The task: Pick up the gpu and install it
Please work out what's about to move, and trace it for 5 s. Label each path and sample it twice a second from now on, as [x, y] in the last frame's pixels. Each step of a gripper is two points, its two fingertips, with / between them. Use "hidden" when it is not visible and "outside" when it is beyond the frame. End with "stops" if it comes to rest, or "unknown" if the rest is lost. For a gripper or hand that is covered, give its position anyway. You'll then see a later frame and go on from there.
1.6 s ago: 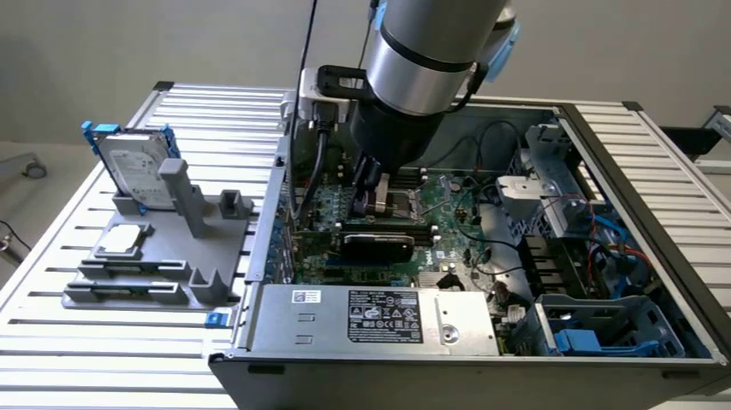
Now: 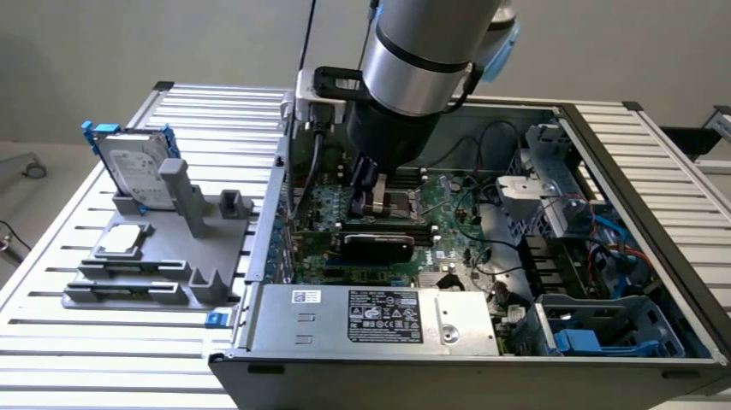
gripper: [355, 212]/[355, 213] [352, 215]/[352, 215] [350, 216]/[350, 216] [347, 216]/[347, 217] [350, 218]/[350, 218] [352, 222]/[352, 223] [353, 227]/[353, 227] stops

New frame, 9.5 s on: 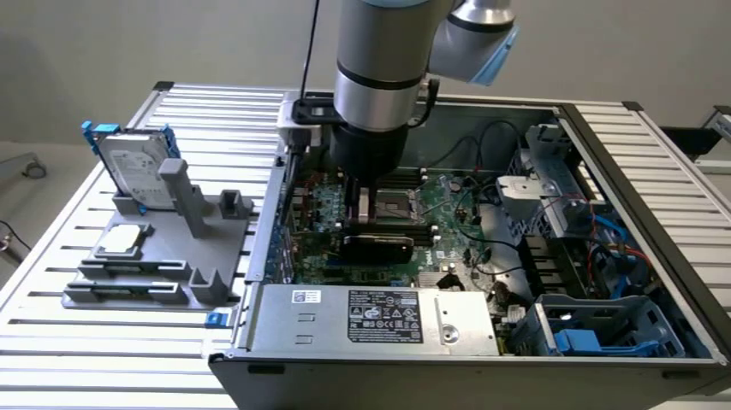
gripper: [353, 230]/[353, 230] [353, 232]/[353, 232] [353, 233]/[353, 233] [353, 230]/[353, 230] [351, 224]/[351, 224] [344, 223]/[344, 223] [334, 222]/[334, 223] [324, 223]/[324, 224] [316, 225]/[316, 225] [310, 226]/[310, 227] [307, 227]/[307, 227]

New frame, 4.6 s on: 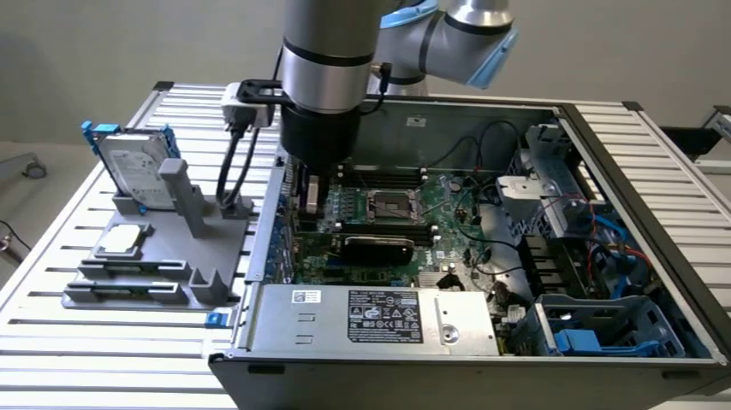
gripper: [309, 227]/[309, 227] [306, 227]/[306, 227] [305, 225]/[305, 226] [304, 224]/[304, 225] [301, 224]/[301, 224] [300, 223]/[300, 223] stops

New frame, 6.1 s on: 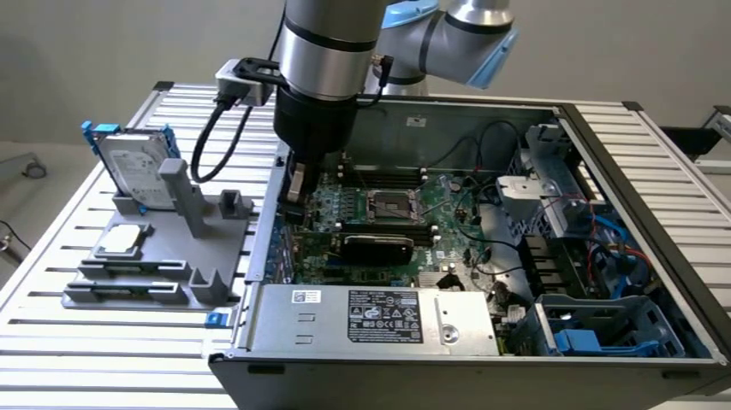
gripper: [296, 220]/[296, 220] [296, 219]/[296, 219] [296, 219]/[296, 219] [296, 218]/[296, 219] [296, 218]/[296, 219] [296, 219]/[296, 219] [296, 219]/[296, 219] [302, 217]/[302, 217] [312, 213]/[312, 214] [321, 212]/[321, 212] [333, 212]/[333, 213]

